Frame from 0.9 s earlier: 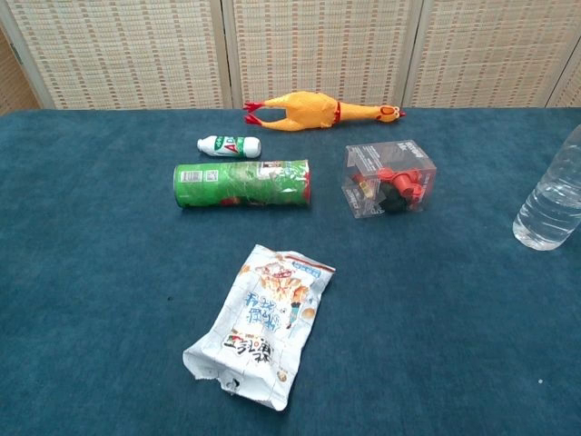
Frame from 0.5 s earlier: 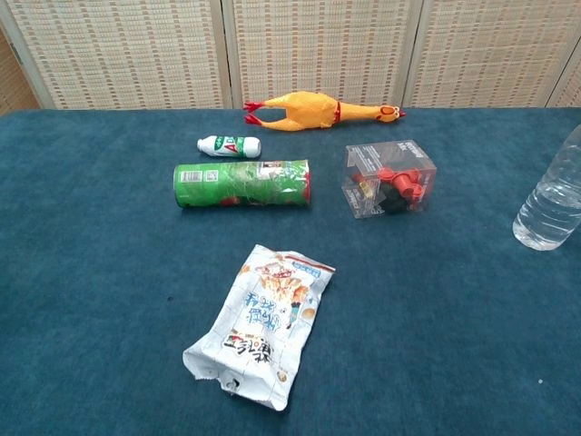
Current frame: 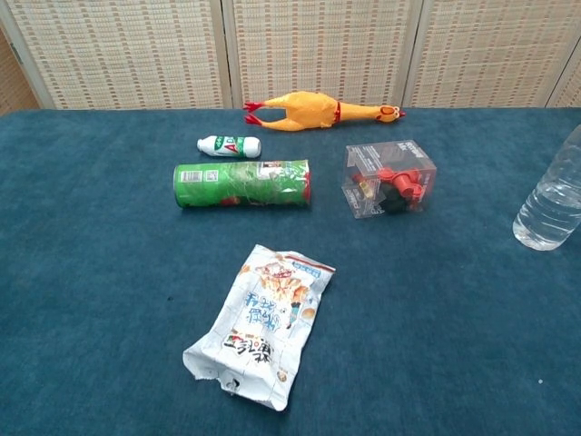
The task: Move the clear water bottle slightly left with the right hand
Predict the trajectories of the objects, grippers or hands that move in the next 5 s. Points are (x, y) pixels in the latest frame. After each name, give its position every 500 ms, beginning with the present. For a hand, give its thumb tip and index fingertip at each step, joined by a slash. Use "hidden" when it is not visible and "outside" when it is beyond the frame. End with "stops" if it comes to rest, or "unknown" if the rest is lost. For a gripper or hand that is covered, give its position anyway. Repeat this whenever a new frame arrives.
clear water bottle: (574, 174) (574, 174) (565, 173) (562, 156) (571, 105) (519, 125) (523, 112) (549, 109) (549, 110) (541, 120) (543, 98)
right black robot hand: outside outside (553, 187)/(563, 144) (553, 171)/(545, 131) (570, 135)/(554, 89) (514, 163)/(489, 110) (527, 125)/(503, 80) (555, 132)/(532, 85) (557, 133)/(533, 83) (546, 139)/(522, 88) (541, 131)/(521, 69)

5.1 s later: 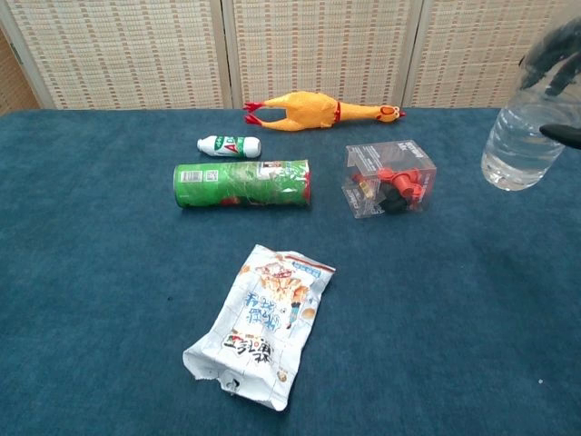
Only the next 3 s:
clear water bottle: (543, 94) (562, 132) (548, 102) (522, 134) (509, 168) (509, 176) (510, 175)
right black robot hand: (540, 129)/(520, 65) (555, 167)/(533, 111) (545, 141)/(522, 78) (516, 166)/(497, 116) (505, 196)/(483, 154) outside outside

